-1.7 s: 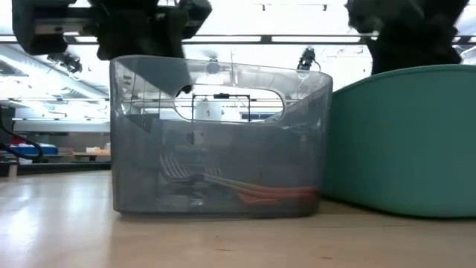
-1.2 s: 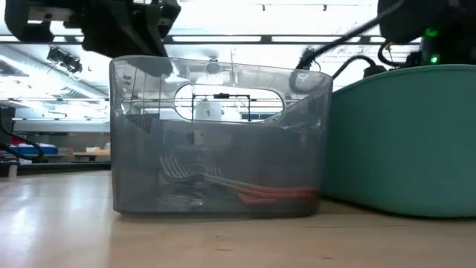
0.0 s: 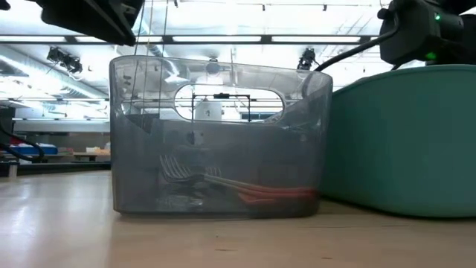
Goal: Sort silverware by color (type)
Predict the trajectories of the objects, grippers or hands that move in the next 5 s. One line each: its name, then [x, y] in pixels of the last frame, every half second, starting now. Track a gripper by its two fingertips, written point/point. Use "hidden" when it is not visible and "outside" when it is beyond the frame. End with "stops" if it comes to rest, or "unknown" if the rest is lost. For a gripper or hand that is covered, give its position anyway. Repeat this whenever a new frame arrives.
gold fork: hidden hidden hidden hidden [383, 69] [369, 51] [356, 42] [354, 63] hidden [386, 55] [396, 72]
robot's left gripper: [134, 41]/[126, 40] [109, 27]/[98, 25] stops
robot's right gripper: [428, 185]/[430, 185] [419, 170]/[419, 170] [398, 139]/[398, 139] [360, 100]/[360, 101] [346, 72]/[346, 73] [316, 55]/[316, 56] [303, 41]/[304, 42] [320, 73]/[321, 74] [352, 102]/[353, 103] [362, 63]/[363, 65] [383, 105]/[384, 106]

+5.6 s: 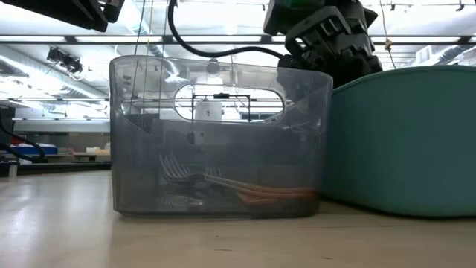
robot's left gripper: [105, 26]/[94, 24] [102, 33]/[91, 31] [107, 39]/[97, 37] [118, 40]/[111, 37] [130, 41]/[125, 39] [126, 39]/[122, 36] [125, 45]/[121, 42] [124, 42]/[120, 39] [124, 36]/[120, 33] [124, 40]/[120, 38] [127, 40]/[124, 37]
robot's right gripper: [351, 138]/[358, 145] [325, 95]/[330, 107] [295, 85]/[296, 91] [284, 50]/[285, 54] [292, 33]/[293, 36] [310, 18]/[311, 20] [342, 27]/[342, 28] [375, 17]/[375, 19] [382, 35]/[382, 36] [370, 55]/[370, 56] [357, 79]/[357, 79]

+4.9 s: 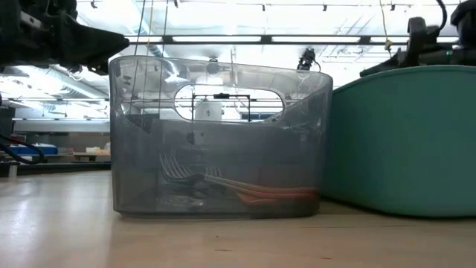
robot's left gripper: [127, 42]/[124, 39] [125, 51]/[122, 49] [125, 56]/[122, 55] [119, 61]/[116, 59] [113, 50]/[111, 48] [113, 48]/[110, 46] [123, 56]/[121, 55] [125, 59]/[124, 57] stops
robot's right gripper: [359, 74]/[359, 74] [357, 85]/[357, 86] stops

